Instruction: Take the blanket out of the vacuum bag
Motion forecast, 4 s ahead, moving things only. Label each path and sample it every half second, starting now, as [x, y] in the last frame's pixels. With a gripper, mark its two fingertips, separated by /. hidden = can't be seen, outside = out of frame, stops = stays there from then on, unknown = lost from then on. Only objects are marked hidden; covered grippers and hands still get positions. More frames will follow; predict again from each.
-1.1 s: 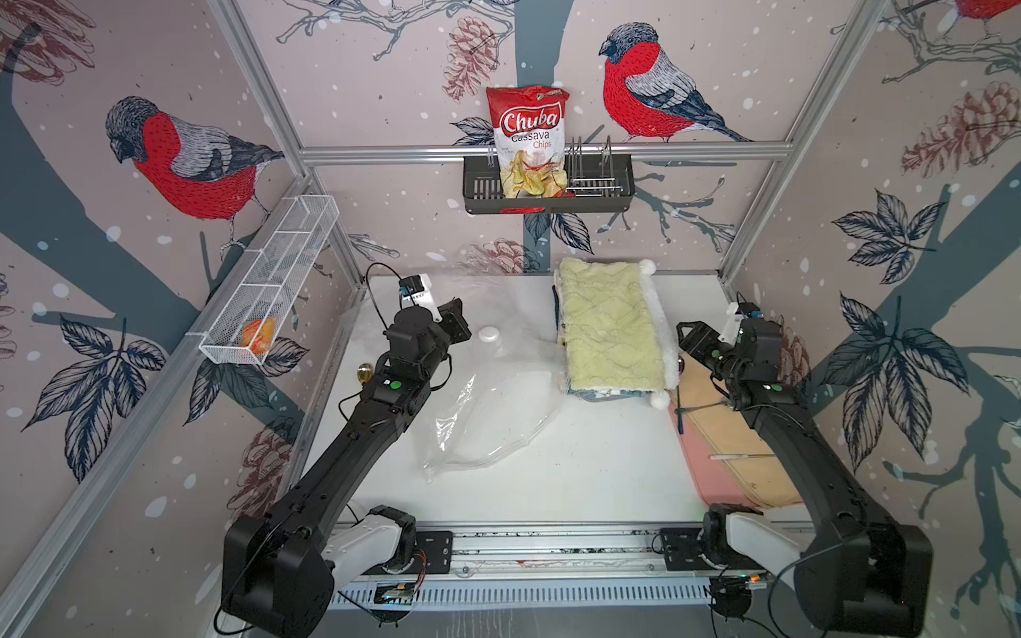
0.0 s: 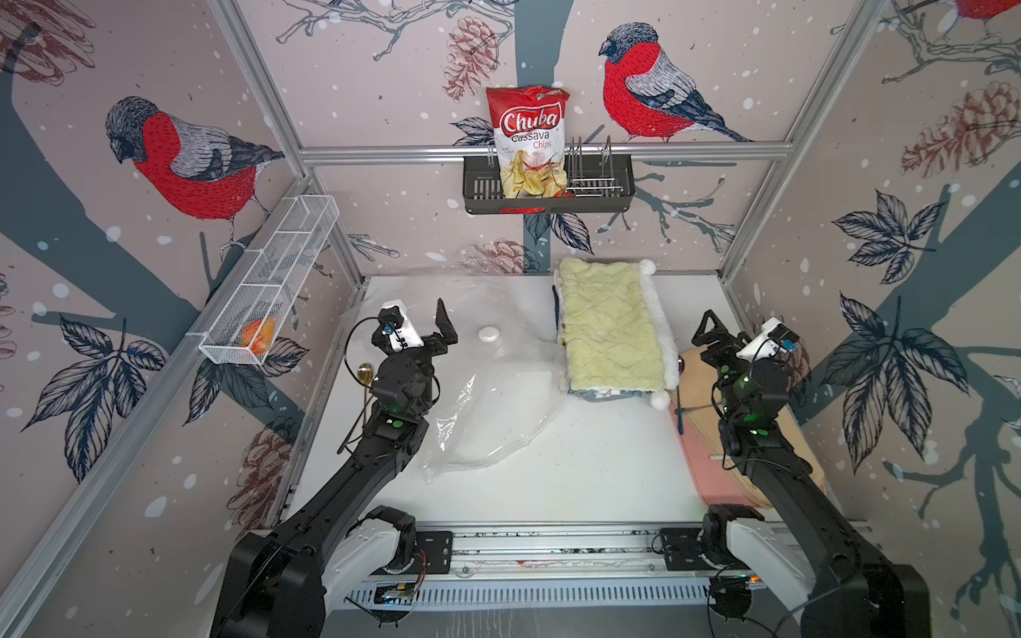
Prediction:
robot's left gripper: [395, 310]/[440, 301] [383, 344]/[427, 332] [380, 370]/[422, 359] [380, 373]/[421, 364] [383, 365]/[424, 356] stops
robot's right gripper: [709, 312]/[739, 332] [703, 313]/[733, 330] [699, 316]/[730, 331] [680, 329]/[719, 335] [668, 359]/[708, 363] [683, 369]/[725, 380] [690, 352]/[729, 367] stops

